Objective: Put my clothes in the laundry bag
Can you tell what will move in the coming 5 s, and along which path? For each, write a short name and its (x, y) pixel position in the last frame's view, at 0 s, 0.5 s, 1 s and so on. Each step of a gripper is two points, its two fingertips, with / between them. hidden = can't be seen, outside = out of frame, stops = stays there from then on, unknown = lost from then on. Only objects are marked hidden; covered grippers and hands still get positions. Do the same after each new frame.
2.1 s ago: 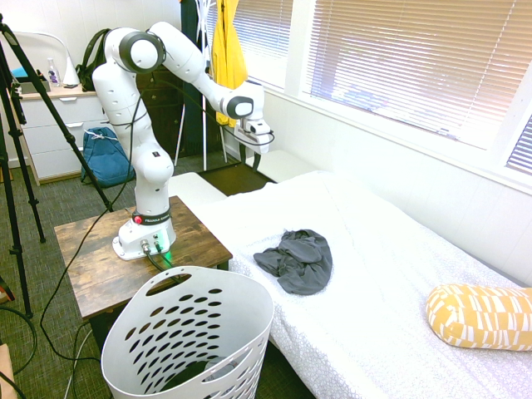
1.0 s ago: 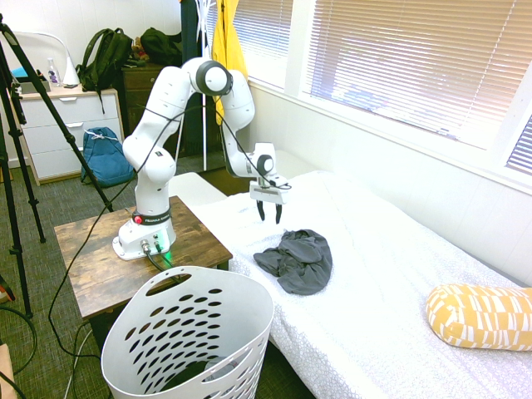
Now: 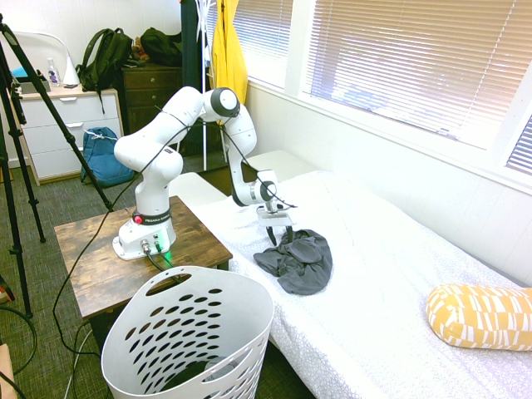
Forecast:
dark gray shirt: (298, 261) (298, 261) (297, 261) (297, 258) (296, 256) (297, 248) (305, 227) (289, 215) (257, 228) (240, 274) (241, 298)
gripper: (291, 244)/(277, 244) (288, 245)/(278, 245) (286, 246)/(281, 246) (285, 246)/(285, 246) (286, 226)/(286, 226) (305, 196)/(305, 196) (325, 149)/(325, 149) (303, 121)/(303, 121) (255, 127)/(255, 127) (227, 214)/(227, 214) (226, 264)/(226, 264)

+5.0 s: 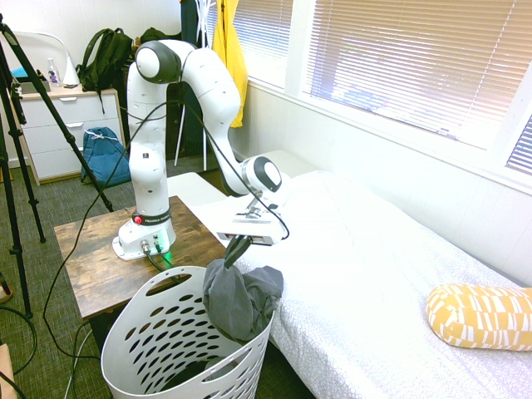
dark gray shirt: (241, 298) (240, 317) (239, 318) (239, 318) (239, 318) (239, 318) (239, 318) (239, 318) (239, 318) (239, 318) (244, 310)
gripper: (226, 264)/(226, 264) (231, 275)/(230, 275) (285, 260)/(269, 260) (280, 266)/(263, 266) (269, 265)/(252, 262) (272, 282)/(255, 280) (275, 295)/(257, 293) (274, 294)/(259, 293) (271, 294)/(264, 293) (269, 293)/(269, 293) (275, 279)/(275, 279)

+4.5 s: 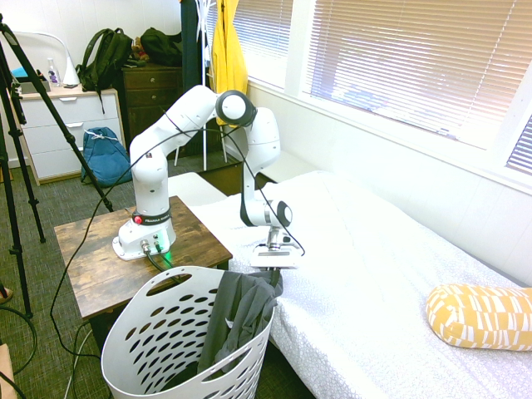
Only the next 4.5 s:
dark gray shirt: (239, 318) (244, 310) (237, 303) (211, 300) (195, 317) (203, 333) (216, 341) (210, 362) (206, 372) (206, 372)
gripper: (269, 293)/(269, 293) (275, 277)/(275, 277) (264, 231)/(264, 231) (220, 223)/(220, 223) (201, 258)/(201, 258) (214, 290)/(212, 289) (232, 289)/(227, 283) (236, 273)/(232, 258) (289, 235)/(283, 223) (313, 200)/(310, 193)

